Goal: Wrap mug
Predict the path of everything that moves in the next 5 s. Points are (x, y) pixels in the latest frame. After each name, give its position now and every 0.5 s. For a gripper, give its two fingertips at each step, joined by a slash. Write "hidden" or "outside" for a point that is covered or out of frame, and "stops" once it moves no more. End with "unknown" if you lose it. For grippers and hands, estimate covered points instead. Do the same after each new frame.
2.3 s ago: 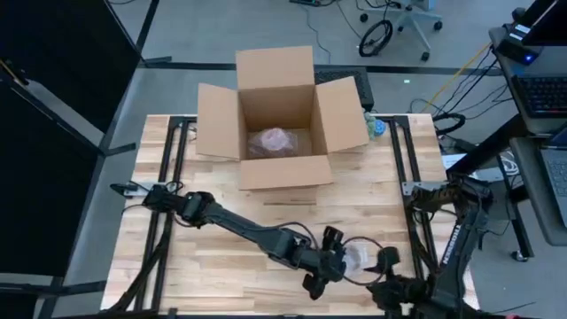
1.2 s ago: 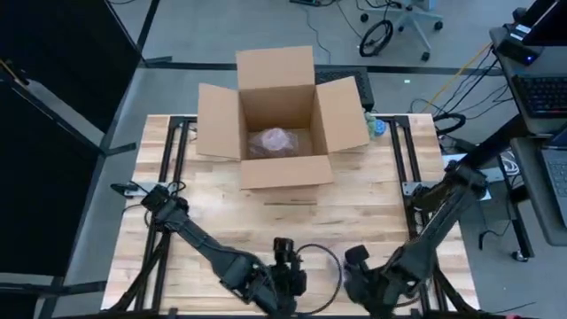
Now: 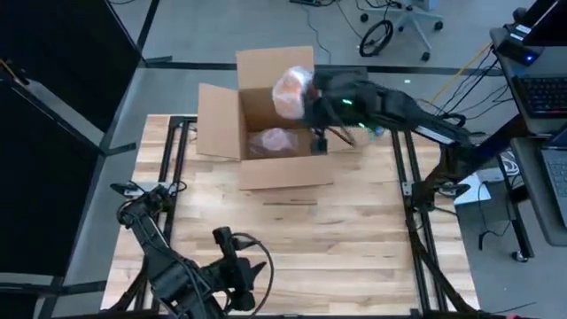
bubble-wrapped orange mug: (294, 93) (279, 117) (264, 141) (262, 147) (278, 149) (281, 156) stops
open cardboard box: (280, 122) (274, 122) (267, 122) stops
bubble-wrapped pink item: (274, 144) (269, 143) (263, 142) stops
left gripper: (267, 261)/(259, 241) (268, 261)/(258, 241) (269, 261)/(257, 241) (269, 261)/(257, 241) (269, 261)/(257, 241) (271, 255)/(261, 237) (266, 254)/(262, 249) (265, 252)/(264, 250) (289, 251)/(288, 248) (278, 244)/(277, 241) (257, 235)/(256, 233)
right gripper: (295, 95)/(294, 104) (281, 116)/(282, 124) (268, 137)/(269, 145) (266, 138)/(270, 150) (279, 126)/(282, 143) (323, 140)/(324, 156) (344, 199)/(345, 204) (353, 224)/(354, 227) (357, 229)/(357, 232) (356, 222)/(357, 224) (356, 213)/(356, 216)

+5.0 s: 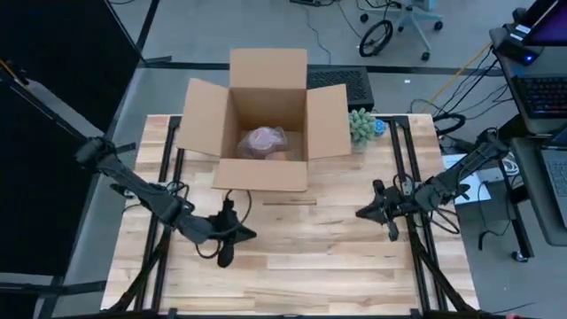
left gripper: (257, 236)/(256, 233) (253, 226)/(253, 225) (239, 219)/(238, 217) (227, 212)/(227, 210) (222, 204)/(221, 201) (223, 196)/(222, 194) (222, 190)/(221, 188) stops
right gripper: (355, 213)/(356, 215) (360, 219)/(361, 221) (356, 206)/(357, 209) (358, 205)/(358, 207) (356, 205)/(357, 207) (356, 205)/(357, 207) (356, 202)/(356, 205) (354, 198)/(355, 200) stops

